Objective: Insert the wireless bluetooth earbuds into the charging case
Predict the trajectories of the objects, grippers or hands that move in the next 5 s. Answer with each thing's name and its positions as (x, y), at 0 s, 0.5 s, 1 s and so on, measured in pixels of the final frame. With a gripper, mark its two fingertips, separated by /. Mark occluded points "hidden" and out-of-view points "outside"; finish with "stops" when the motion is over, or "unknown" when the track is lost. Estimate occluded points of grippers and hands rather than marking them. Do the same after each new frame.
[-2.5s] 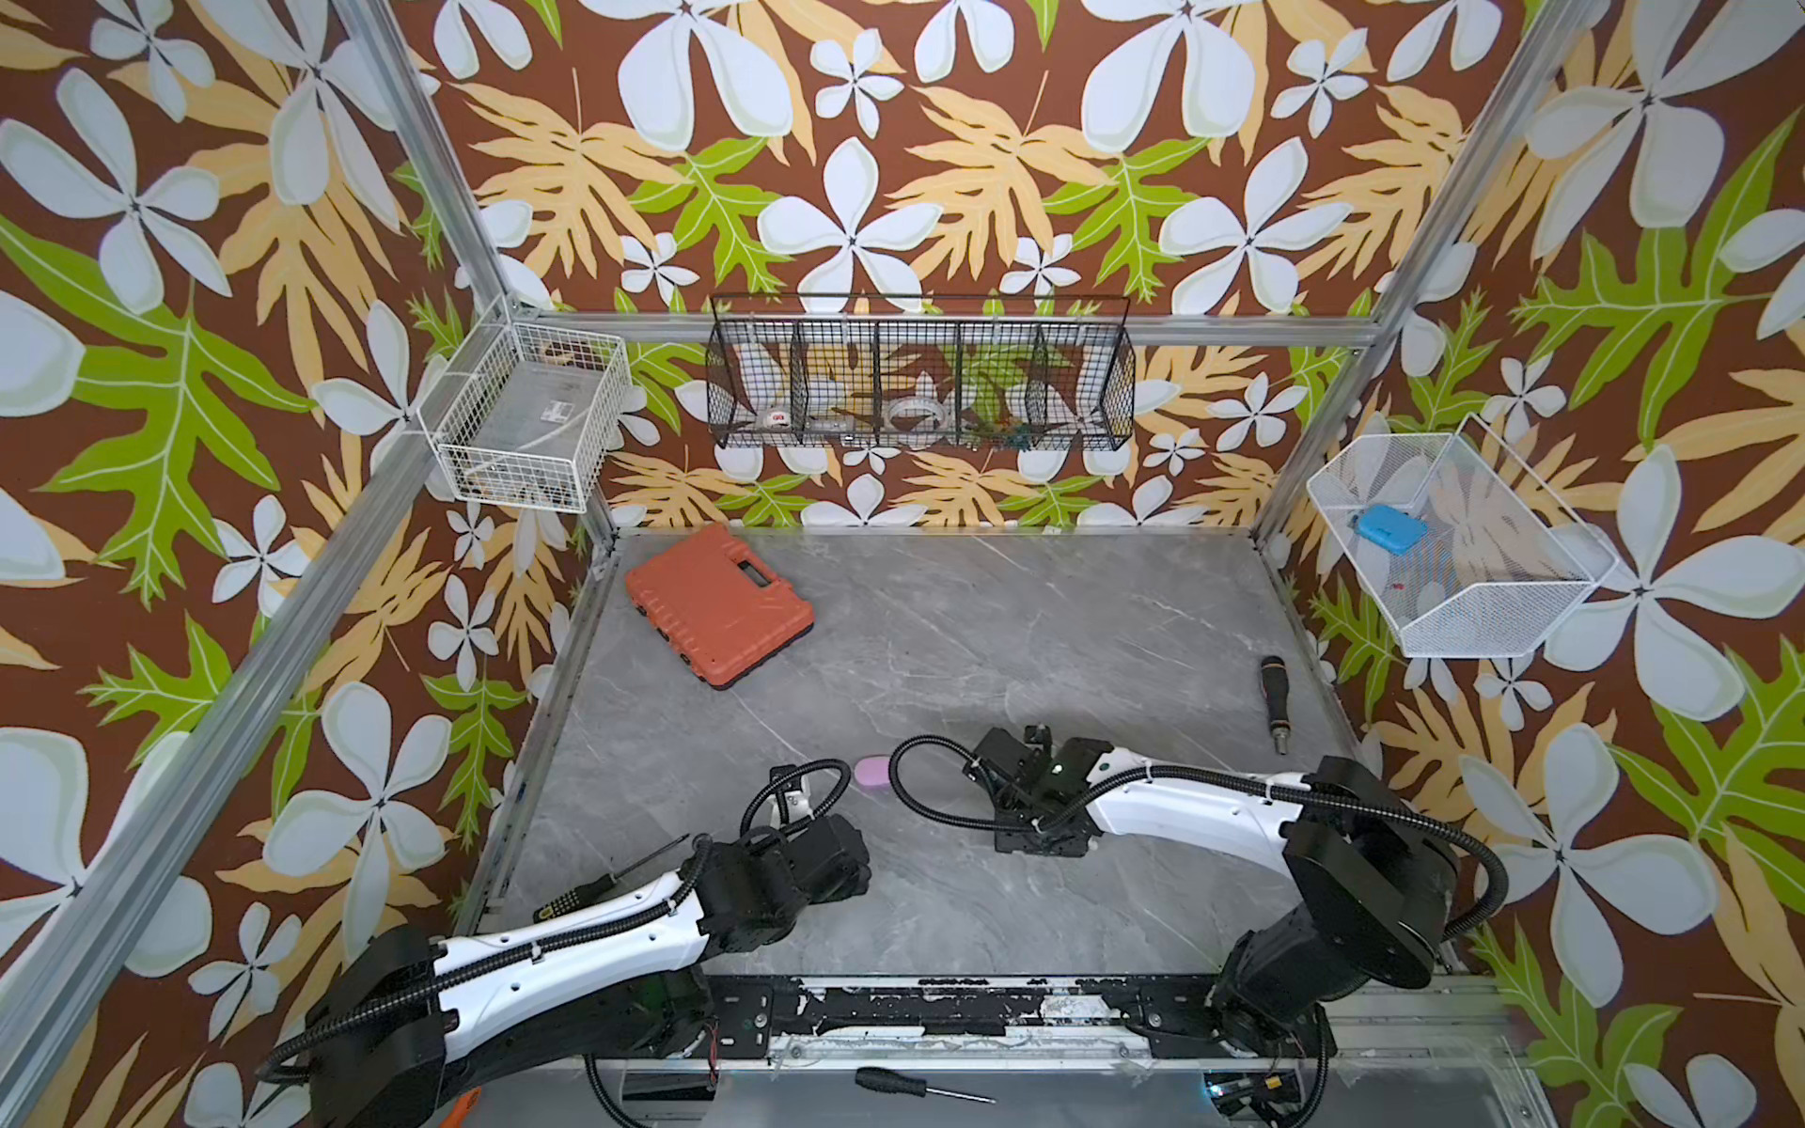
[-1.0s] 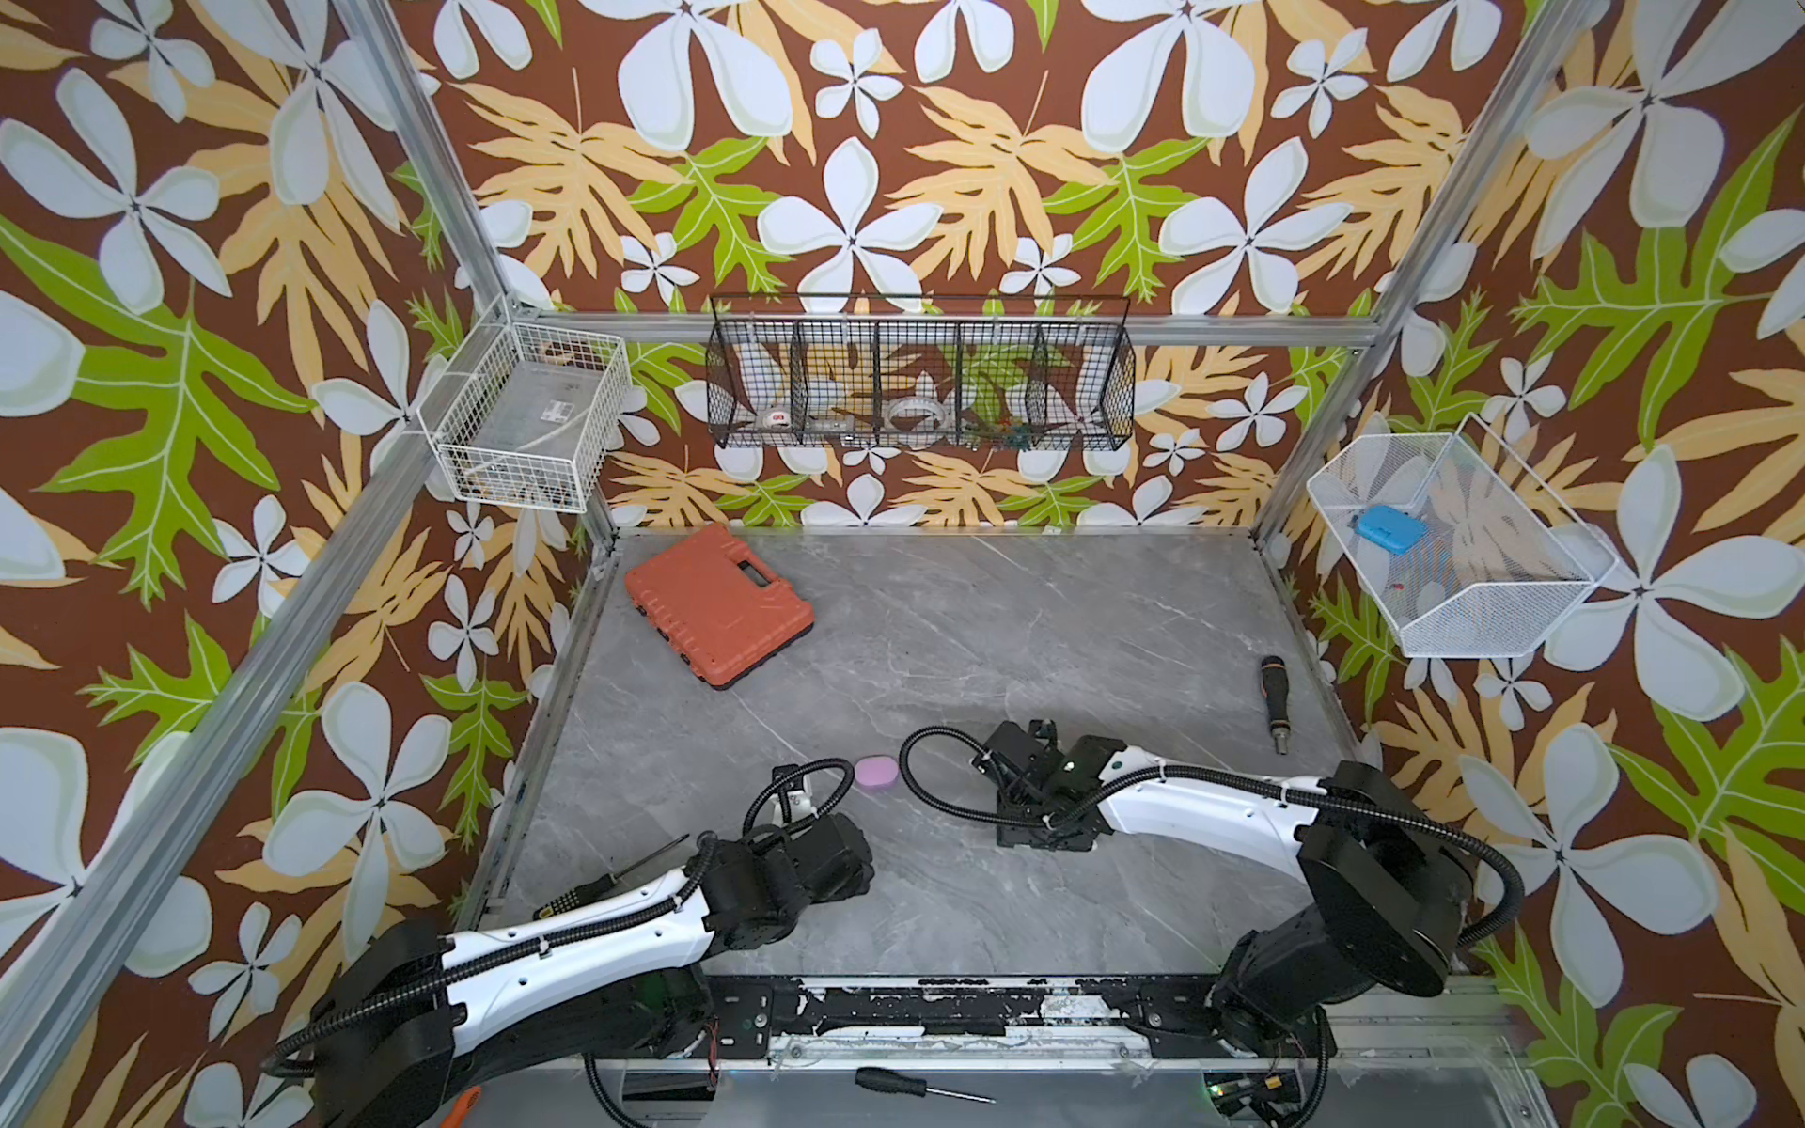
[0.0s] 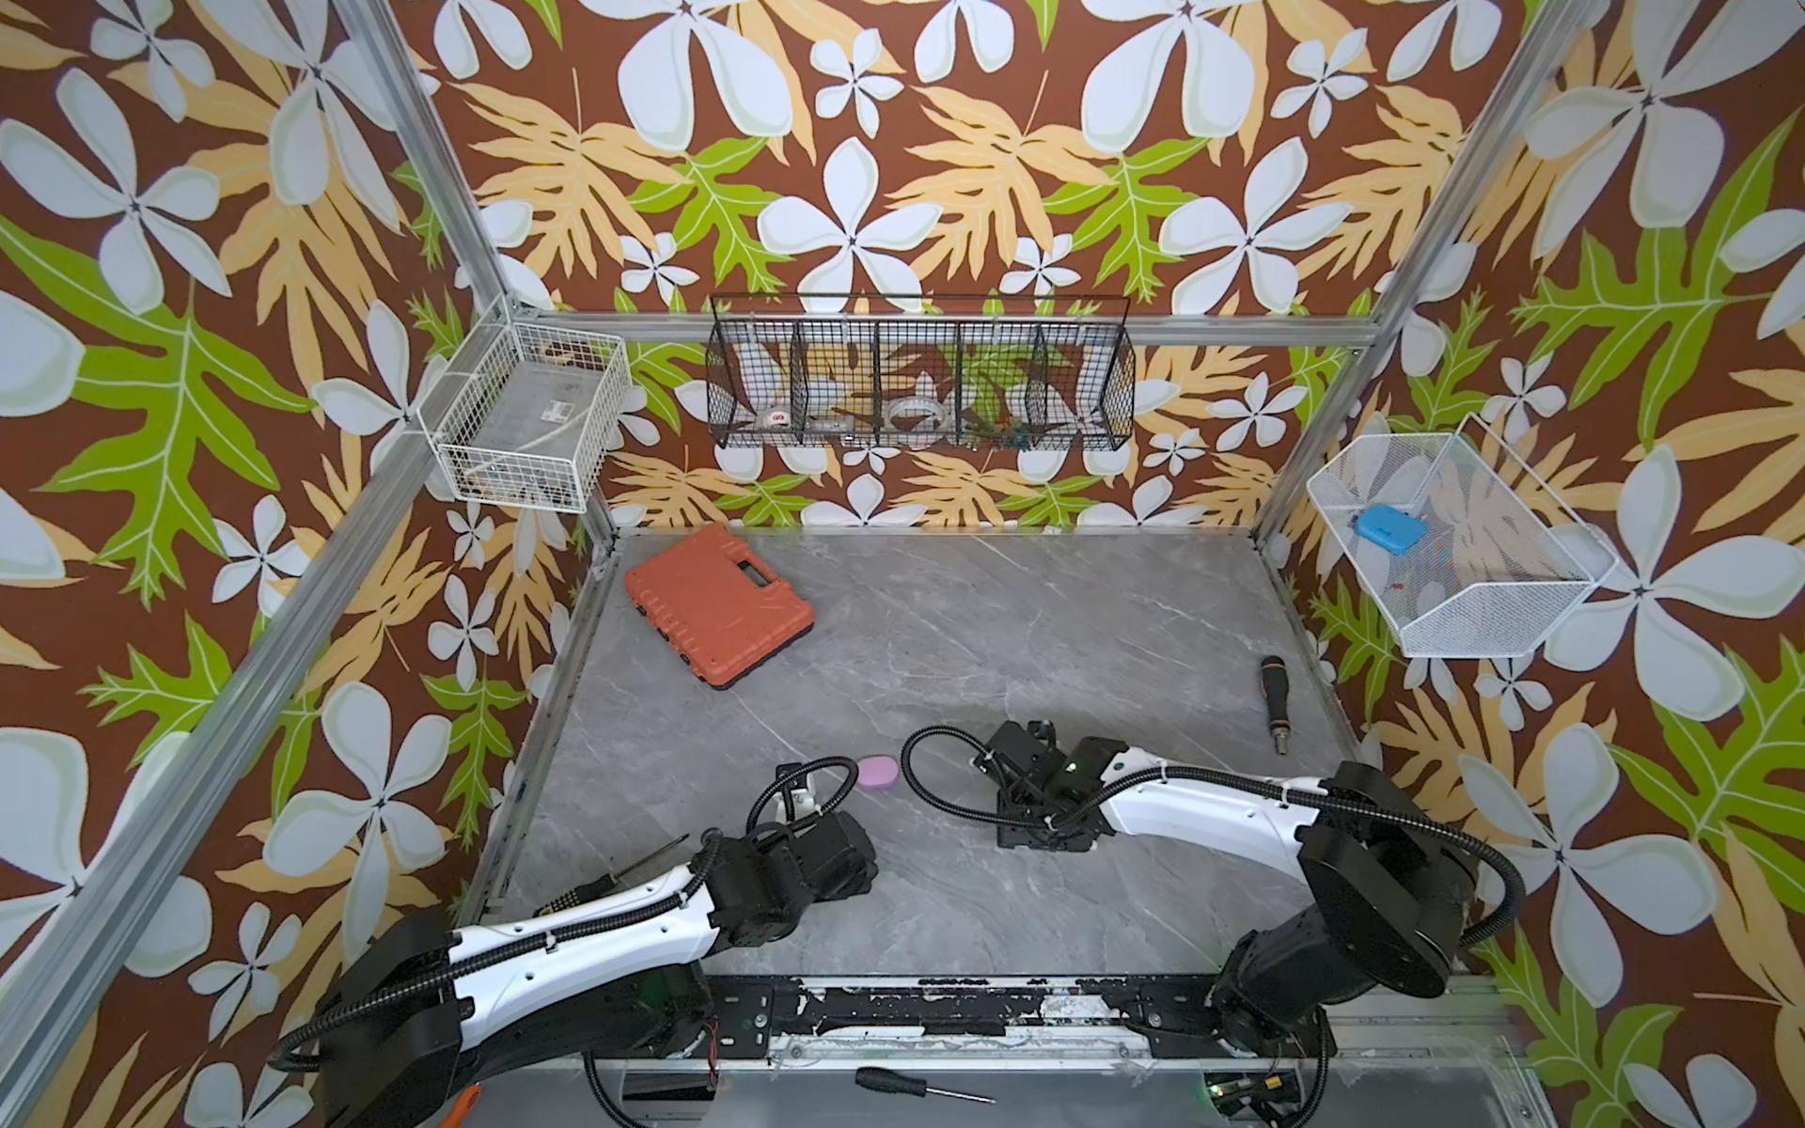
white charging case: hidden hidden hidden hidden (970, 842) (943, 856) (939, 852) stops
robot's left gripper: (784, 856)/(859, 847) (800, 837)/(874, 833) (847, 793)/(907, 847) (906, 808)/(933, 899) (928, 800)/(950, 888) (934, 802)/(955, 883) (935, 803)/(953, 863) (936, 806)/(952, 857) stops
robot's right gripper: (1008, 828)/(1055, 831) (1011, 825)/(1055, 827) (1010, 812)/(1052, 814) (996, 815)/(1037, 812) (954, 839)/(992, 828) (926, 845)/(962, 832) (918, 850)/(952, 836) (916, 849)/(950, 835) (914, 847)/(949, 833) (913, 849)/(960, 831) (949, 823)/(1008, 796)

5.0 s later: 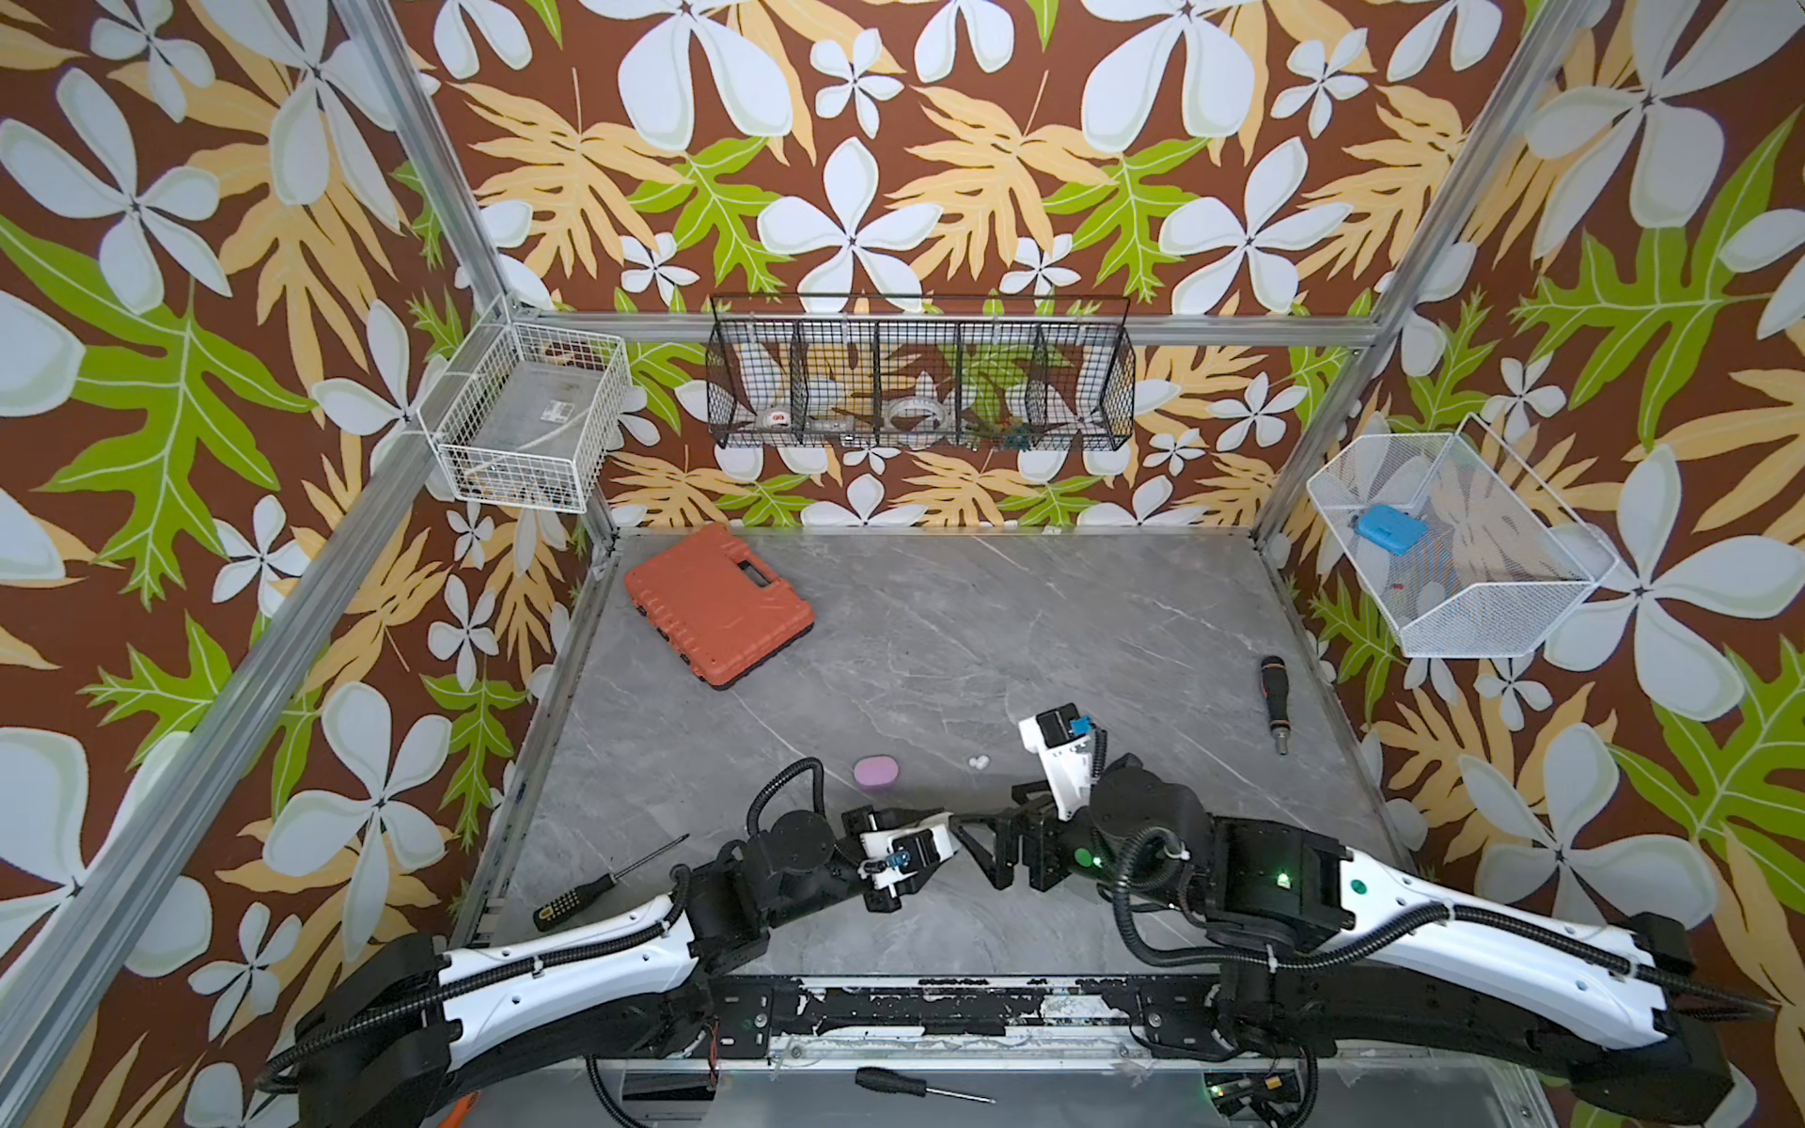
white charging case: (934, 843) (935, 849) (936, 855) (936, 860) (936, 860) (936, 862) (936, 866) (939, 873) (942, 881) stops
robot's left gripper: (941, 811)/(953, 848) (948, 816)/(960, 855) (944, 841)/(954, 881) (942, 845)/(952, 884) (943, 843)/(954, 883) (942, 841)/(953, 881) (945, 848)/(955, 887) (949, 858)/(958, 899) (954, 875)/(959, 916) stops
robot's right gripper: (949, 823)/(1008, 796) (1005, 808)/(1059, 776) (1024, 820)/(1079, 782) (1003, 834)/(1057, 786) (987, 839)/(1040, 782) (977, 849)/(1028, 786) (964, 862)/(1012, 792) (945, 894)/(988, 814) stops

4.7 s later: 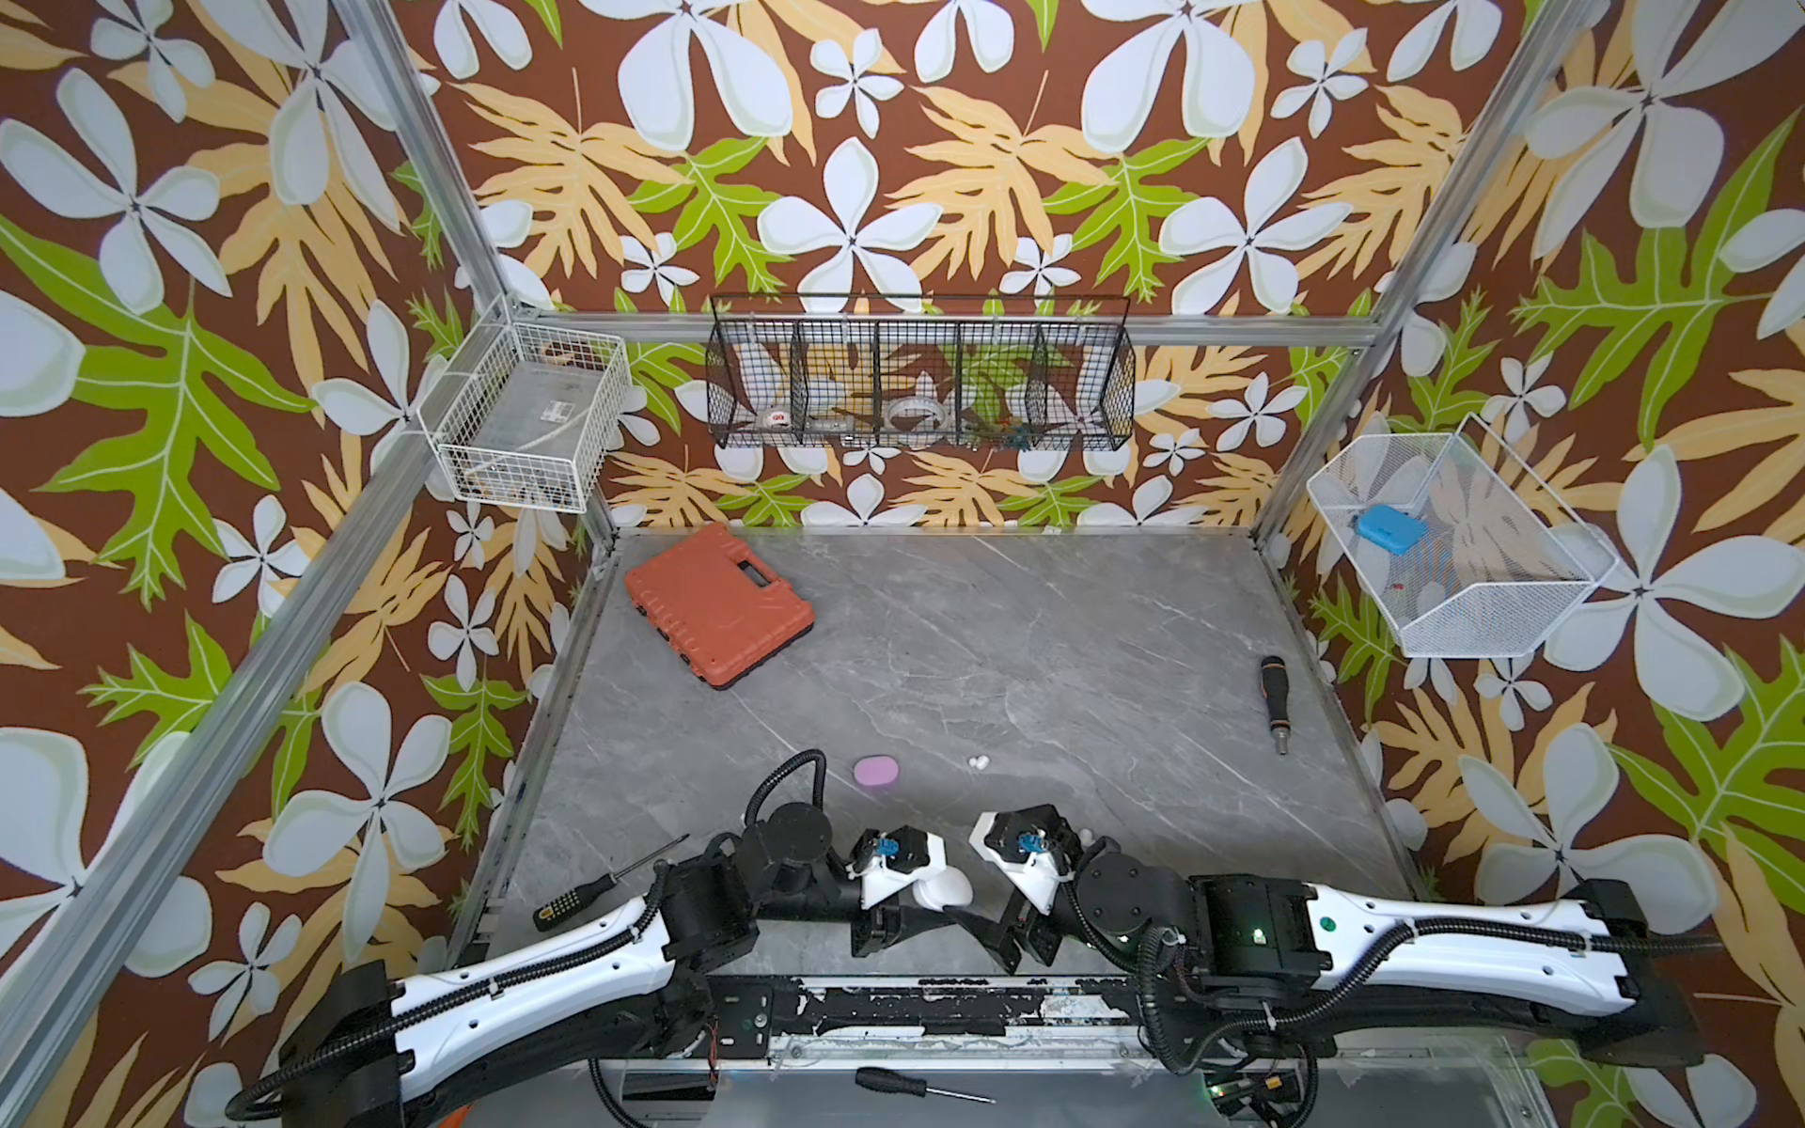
white charging case: (942, 885) (942, 893) (942, 897) (942, 897) (942, 896) (942, 895) (942, 894) (942, 894) (945, 884) (951, 869) (963, 818)
robot's left gripper: (954, 879)/(958, 920) (955, 887)/(958, 929) (956, 887)/(959, 929) (957, 889)/(959, 931) (957, 890)/(958, 932) (957, 889)/(959, 931) (957, 887)/(960, 929) (957, 885)/(961, 927) (956, 874)/(962, 927) (941, 835)/(960, 930) (862, 753)/(920, 827)
robot's right gripper: (946, 906)/(989, 822) (954, 887)/(1002, 807) (958, 876)/(999, 808) (947, 877)/(974, 824) (949, 876)/(964, 842) (949, 876)/(959, 853) (951, 873)/(958, 856) (954, 870)/(958, 860) (957, 863)/(959, 858) (968, 843)/(971, 838) (984, 791)/(987, 787)

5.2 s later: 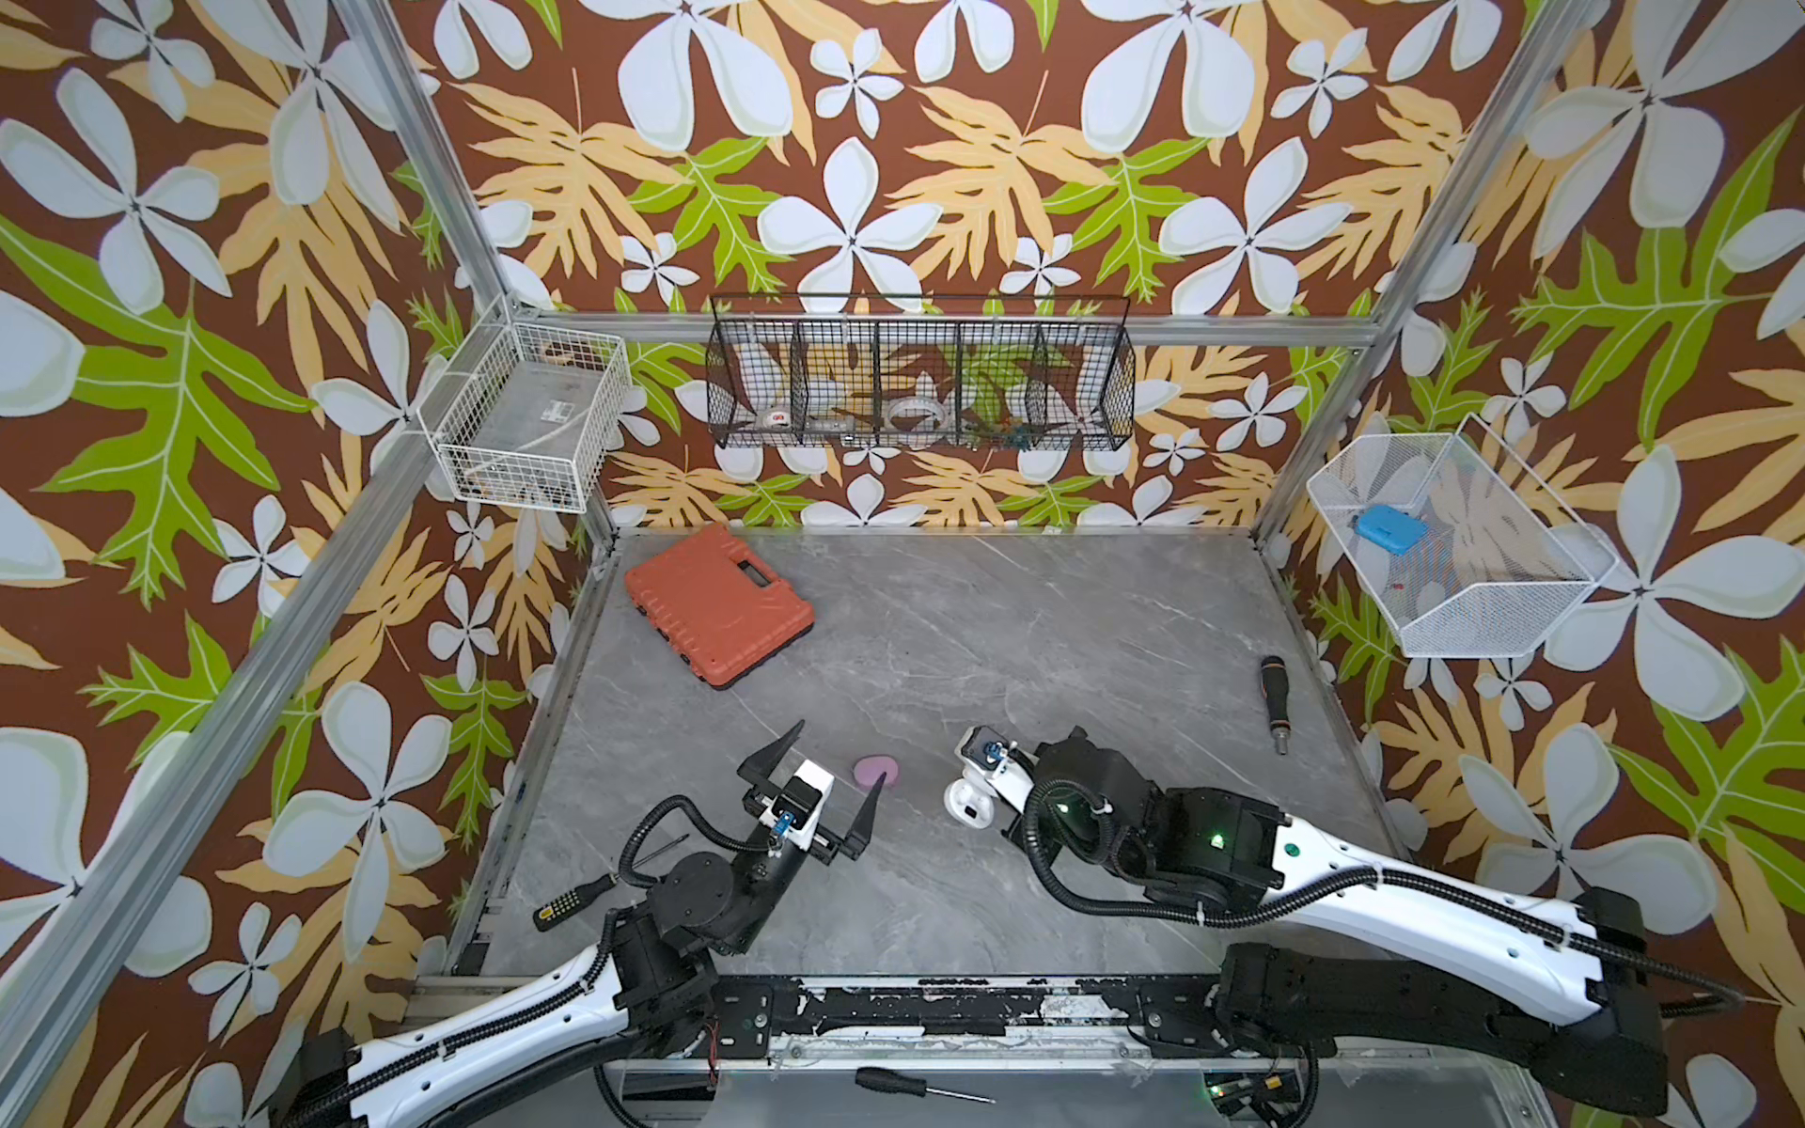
white charging case: (970, 801) (956, 792) hidden hidden hidden hidden hidden (931, 775) hidden (931, 775) hidden
robot's left gripper: (806, 724)/(883, 774) (770, 710)/(854, 744) (770, 710)/(853, 744) (770, 708)/(853, 742) (769, 708)/(852, 741) (768, 707)/(852, 741) (768, 707)/(851, 741) (754, 705)/(841, 733) stops
robot's right gripper: (988, 781)/(991, 776) (967, 779)/(969, 775) (948, 769)/(948, 764) (935, 761)/(935, 757) (936, 769)/(937, 765) (935, 779)/(938, 764) (928, 770)/(937, 737) (903, 835)/(934, 762) (887, 894)/(922, 827) (890, 891)/(924, 825) (898, 876)/(932, 812)

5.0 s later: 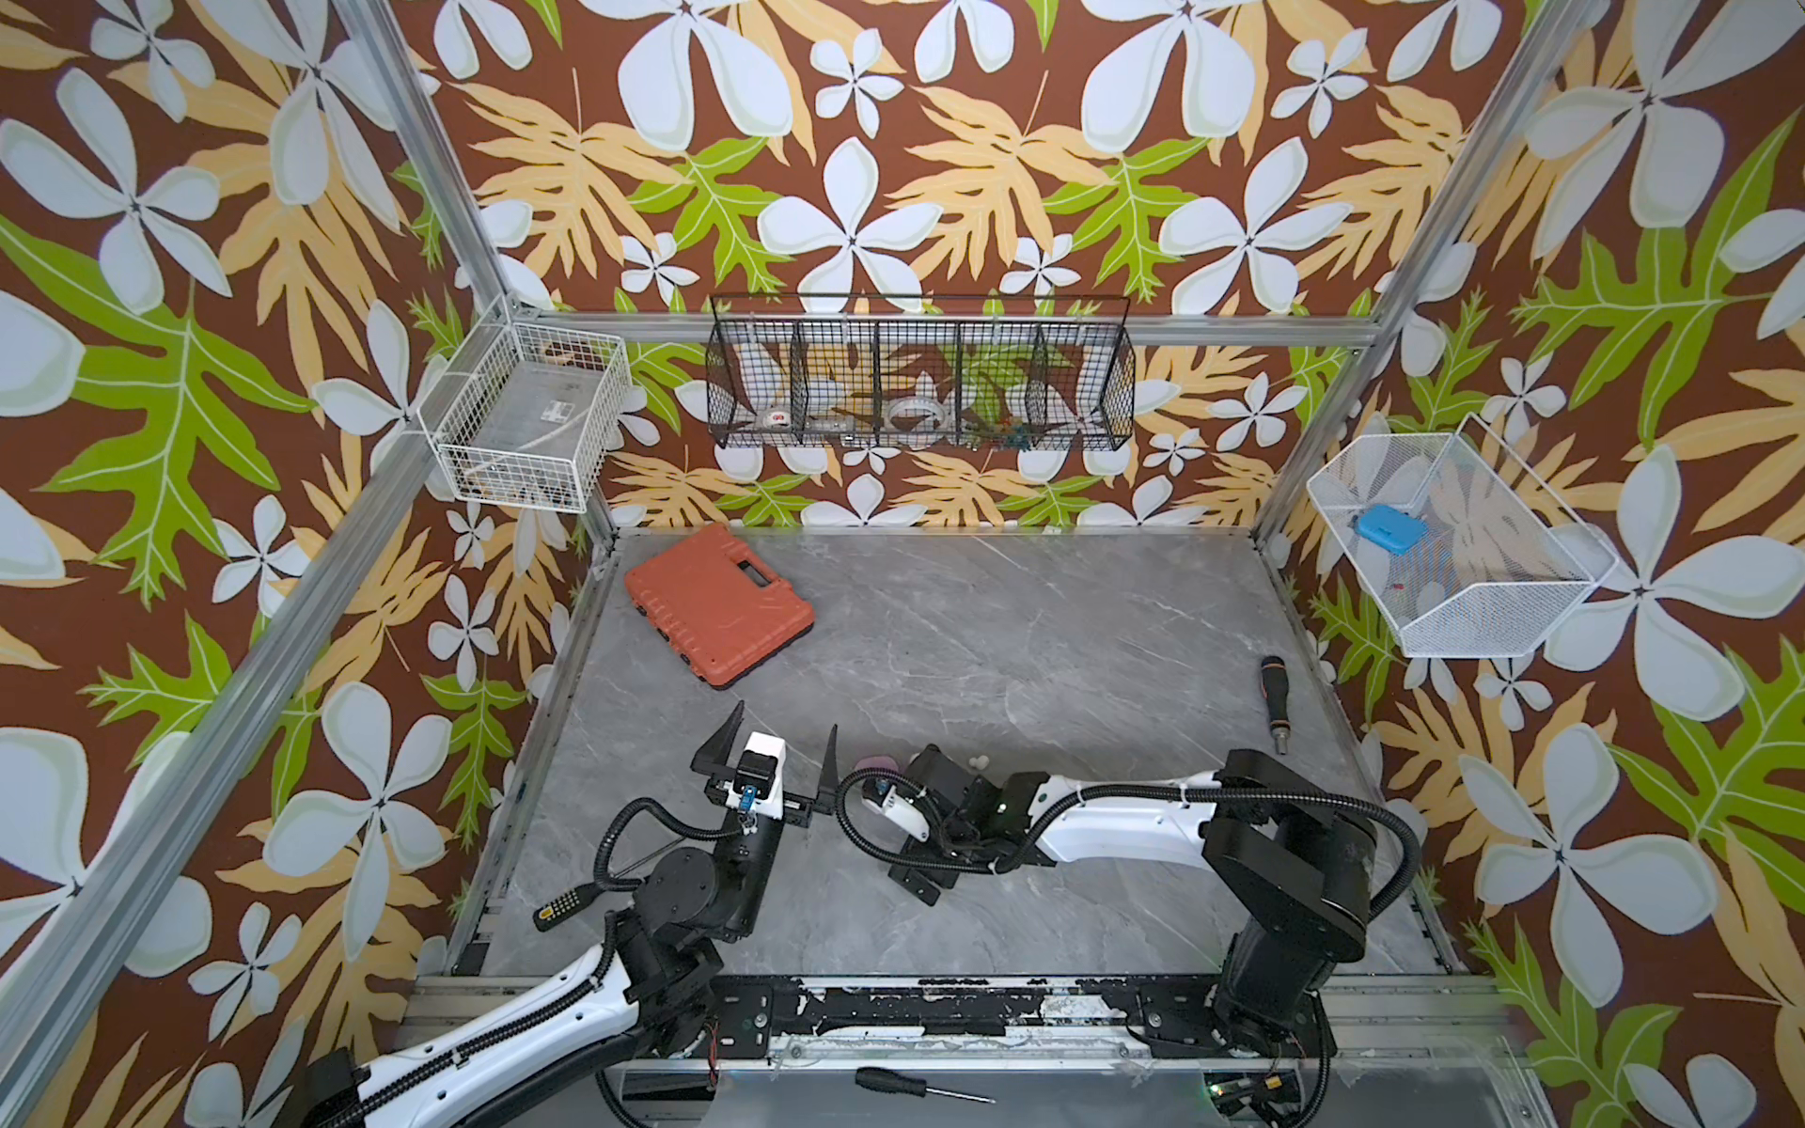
robot's left gripper: (745, 703)/(833, 726) (745, 703)/(833, 726) (802, 691)/(880, 740) (748, 741)/(827, 765) (760, 750)/(837, 777) (781, 758)/(856, 785) stops
robot's right gripper: (898, 876)/(932, 812) (911, 877)/(944, 809) (992, 792)/(1058, 762) (1046, 818)/(1106, 825) (1053, 835)/(1101, 849) (1056, 841)/(1102, 852) (1060, 836)/(1096, 843) stops

